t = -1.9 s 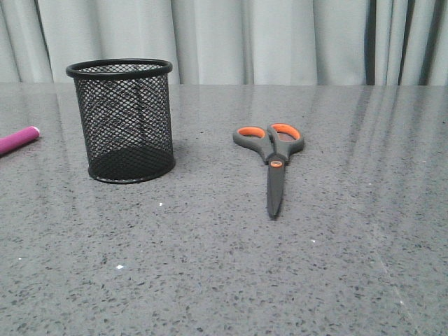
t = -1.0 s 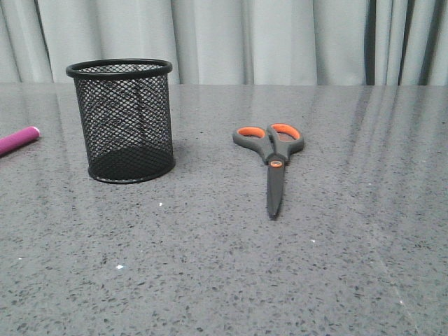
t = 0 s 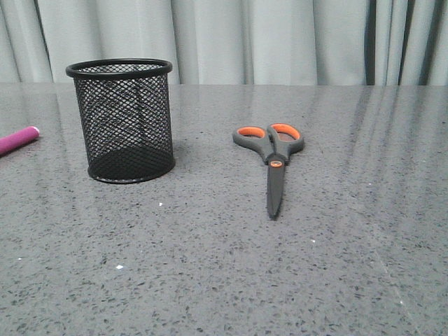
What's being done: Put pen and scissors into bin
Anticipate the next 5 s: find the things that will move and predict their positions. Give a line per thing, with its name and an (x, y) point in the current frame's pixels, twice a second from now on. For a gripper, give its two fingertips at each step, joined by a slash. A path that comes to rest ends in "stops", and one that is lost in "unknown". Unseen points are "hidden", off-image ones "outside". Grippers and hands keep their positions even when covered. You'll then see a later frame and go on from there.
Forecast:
pink pen: (8, 144) (8, 144) (8, 144) (8, 144) (8, 144) (8, 144) (8, 144) (8, 144) (7, 110) hidden (106, 1)
robot's left gripper: outside outside outside outside outside outside outside/(19, 147) (6, 171)/(30, 168) (28, 169)/(35, 170) outside outside

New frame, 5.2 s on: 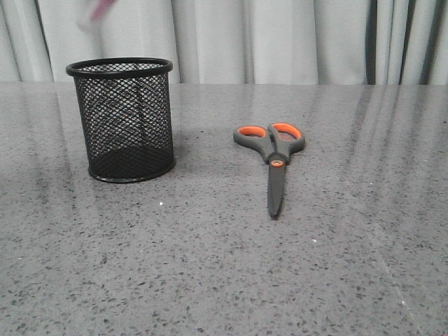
pink pen: (106, 1) (145, 38) (142, 68) (131, 103) stops
robot's left gripper: outside (183, 45)/(190, 44) (183, 64)/(190, 63) (169, 45)/(195, 41) outside outside outside outside stops
robot's right gripper: outside outside outside outside outside outside outside (354, 31)/(398, 31) (269, 126)/(313, 127) (254, 156)/(298, 155) (255, 153)/(296, 148)

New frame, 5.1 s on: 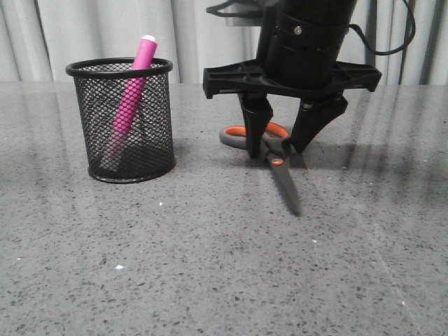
grey and orange scissors: (270, 155) (283, 150) (250, 34) (169, 3) (120, 15) (116, 40) (112, 52) (109, 55) (104, 60) stops
black mesh bin: (125, 120) (125, 120) (125, 120) (125, 120) (125, 120) (125, 120) (128, 119) (130, 120) (136, 119) stops
robot's right gripper: (257, 152)/(296, 148) (274, 148)/(292, 143) outside outside outside (96, 15)/(117, 17) (95, 38)/(116, 39) (90, 41)/(110, 40) (78, 37)/(120, 34) outside outside

